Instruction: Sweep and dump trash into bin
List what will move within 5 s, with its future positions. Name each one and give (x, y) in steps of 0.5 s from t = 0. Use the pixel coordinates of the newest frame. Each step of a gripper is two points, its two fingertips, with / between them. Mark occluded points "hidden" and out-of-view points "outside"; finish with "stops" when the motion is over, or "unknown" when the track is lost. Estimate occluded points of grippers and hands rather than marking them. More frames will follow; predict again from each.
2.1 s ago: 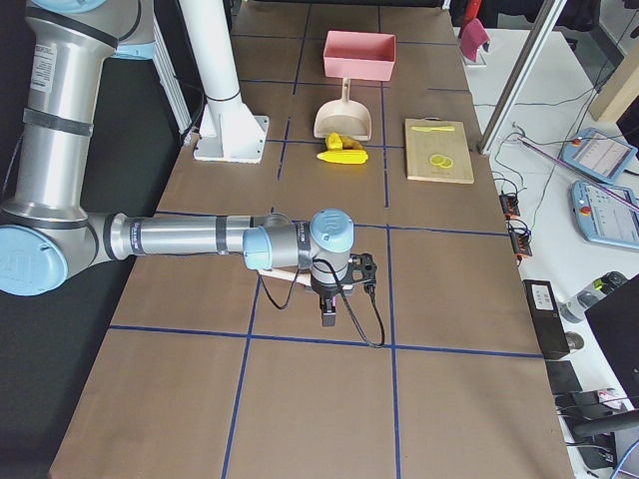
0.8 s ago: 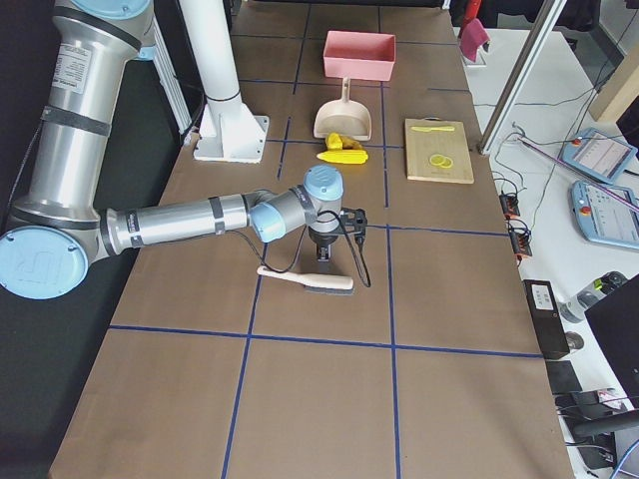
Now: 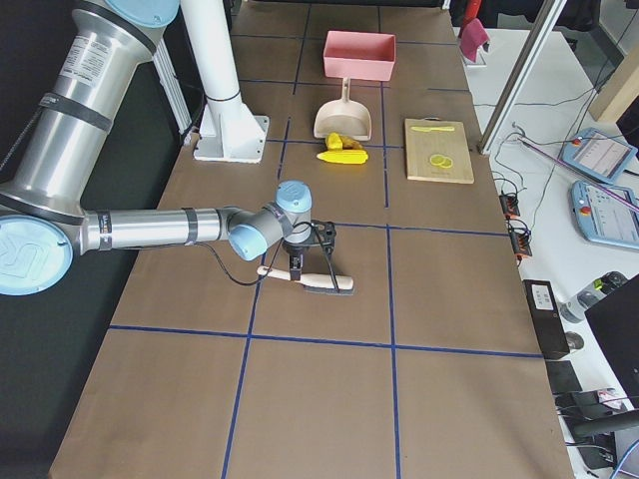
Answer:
robot's left gripper: outside/(355, 1) outside/(355, 1) outside/(355, 1) outside/(355, 1) outside outside/(364, 4) (378, 16)/(363, 20) (369, 49)/(350, 50) (359, 73)/(339, 73) (354, 89)/(333, 88) (355, 98)/(335, 97)
robot's right gripper: (299, 252)/(297, 279) (293, 263)/(291, 287) (291, 274)/(290, 289) (291, 275)/(291, 282) (293, 268)/(292, 275) stops

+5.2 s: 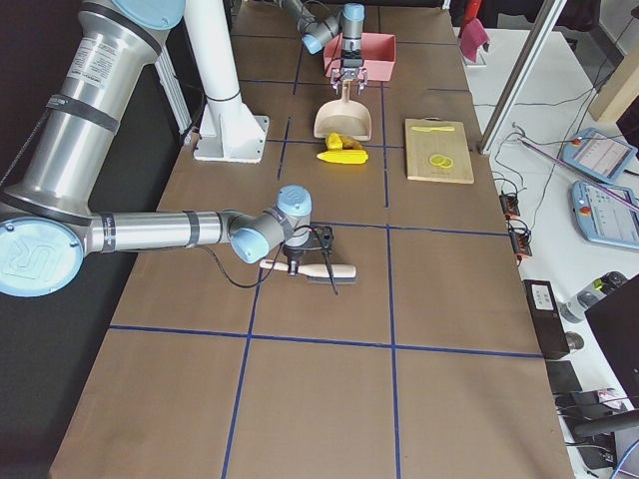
beige hand brush: (310, 270) (310, 270) (310, 270) (310, 270) (310, 270) (310, 270) (311, 268) (319, 246) (326, 224) (332, 202) (325, 182)
robot's left gripper: (355, 100)/(335, 99) (348, 107)/(328, 105) stops
robot's right gripper: (294, 267)/(293, 274) (294, 268)/(293, 275) (294, 268)/(293, 275) (294, 268)/(293, 275) (294, 267)/(293, 274) (294, 267)/(293, 274) (294, 267)/(293, 275) (296, 259)/(295, 266) (309, 230)/(308, 237) (315, 194)/(315, 200) (308, 173)/(307, 179)

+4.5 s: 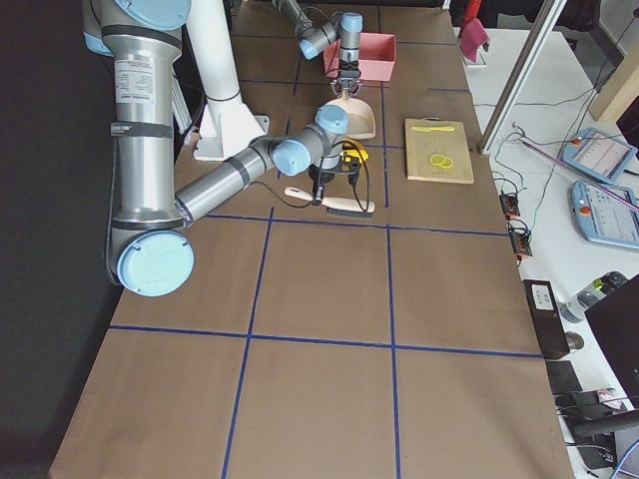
beige hand brush: (332, 203) (325, 183) (319, 165) (320, 162) (322, 159) (323, 156) (324, 153) (327, 146) (329, 140) (325, 133) (324, 130)
yellow toy corn cob: (343, 157) (343, 157) (343, 157) (343, 157) (343, 157) (344, 156) (345, 154) (347, 145) (348, 137) (348, 130) (347, 127)
small yellow toy food: hidden hidden (333, 143) (333, 143) (333, 143) (333, 142) (332, 140) (332, 134) (331, 128) (331, 122) (330, 119)
brown toy ginger root: (350, 144) (350, 144) (350, 144) (350, 144) (350, 144) (350, 143) (351, 142) (352, 135) (353, 129) (352, 122) (351, 119)
robot's right gripper: (316, 195)/(315, 201) (309, 174)/(308, 180) (303, 161)/(302, 166) (305, 158)/(304, 163) (309, 156)/(308, 160) (308, 153)/(307, 158) (310, 149)/(310, 153) (313, 146)/(312, 151) (316, 138)/(315, 143) (311, 129)/(310, 134) (310, 125)/(310, 130)

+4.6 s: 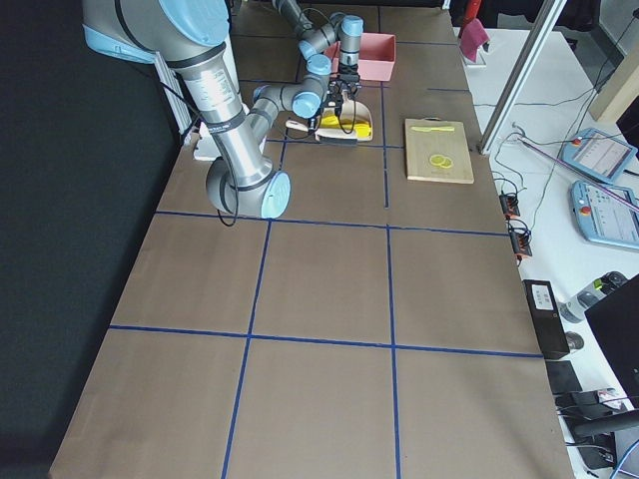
beige hand brush: (324, 132) (324, 129) (324, 127) (324, 124) (328, 130) (331, 137) (332, 142) stops
beige dustpan: (345, 117) (345, 117) (345, 117) (345, 117) (345, 117) (345, 117) (349, 114) (357, 97) (367, 72) (373, 50) (378, 29)
yellow toy corn cob: (347, 129) (347, 127) (347, 125) (346, 123) (347, 124) (347, 125) (351, 123) (359, 105) (371, 78) (376, 56) (380, 35)
small yellow toy food: (330, 121) (330, 118) (330, 116) (329, 113) (332, 114) (334, 115) (337, 113) (344, 97) (354, 71) (360, 50) (365, 30)
brown toy ginger root: (351, 121) (351, 119) (350, 117) (350, 115) (350, 116) (350, 116) (354, 114) (361, 97) (371, 70) (376, 48) (379, 28)
robot's left gripper: (344, 111)/(337, 111) (344, 111)/(337, 111) (344, 111)/(337, 111) (344, 111)/(337, 111) (343, 111)/(337, 111) (343, 111)/(336, 111) (344, 110)/(337, 110) (352, 100)/(345, 100) (360, 73)/(353, 73) (370, 45)/(363, 45) (371, 27)/(365, 28)
robot's right gripper: (310, 128)/(310, 133) (310, 124)/(310, 129) (310, 120)/(309, 125) (311, 122)/(311, 126) (310, 123)/(310, 128) (316, 132)/(315, 137) (319, 141)/(319, 146) stops

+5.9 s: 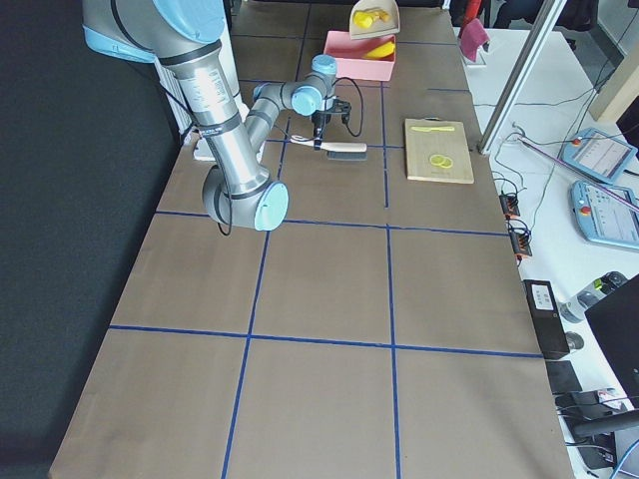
beige dustpan: (374, 14) (374, 10) (374, 9) (376, 11) (371, 31) (363, 61) (351, 91) (341, 112) (337, 120) stops
small yellow toy food: (362, 19) (349, 45) hidden hidden hidden hidden hidden hidden hidden hidden hidden
brown toy ginger root: (377, 15) (373, 46) (371, 58) (371, 58) hidden hidden (371, 58) stops
robot's left gripper: (371, 9)/(365, 10) (372, 0)/(366, 0) outside (374, 5)/(367, 5) (375, 18)/(369, 18) (363, 53)/(356, 53) (348, 87)/(341, 86) (340, 110)/(333, 109) (338, 115)/(331, 115) (345, 110)/(326, 109) (349, 86)/(328, 86)

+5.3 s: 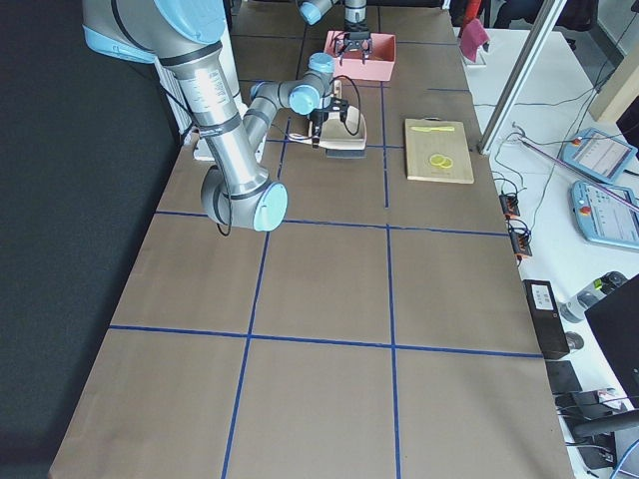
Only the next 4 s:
beige hand brush: (330, 144) (330, 144) (330, 144) (332, 146) (340, 154) (352, 182) (355, 223) (340, 256) (325, 290)
robot's left gripper: (360, 68)/(340, 70) (376, 32)/(359, 38) outside/(360, 7) outside/(350, 1) outside/(349, 0) outside/(347, 1) outside stops
robot's right gripper: (315, 143)/(315, 148) (315, 145)/(315, 149) (315, 145)/(315, 149) (316, 144)/(316, 148) (323, 146)/(322, 151) (336, 173)/(337, 179) (338, 229)/(340, 235) (311, 268)/(312, 275) (306, 288)/(305, 296)

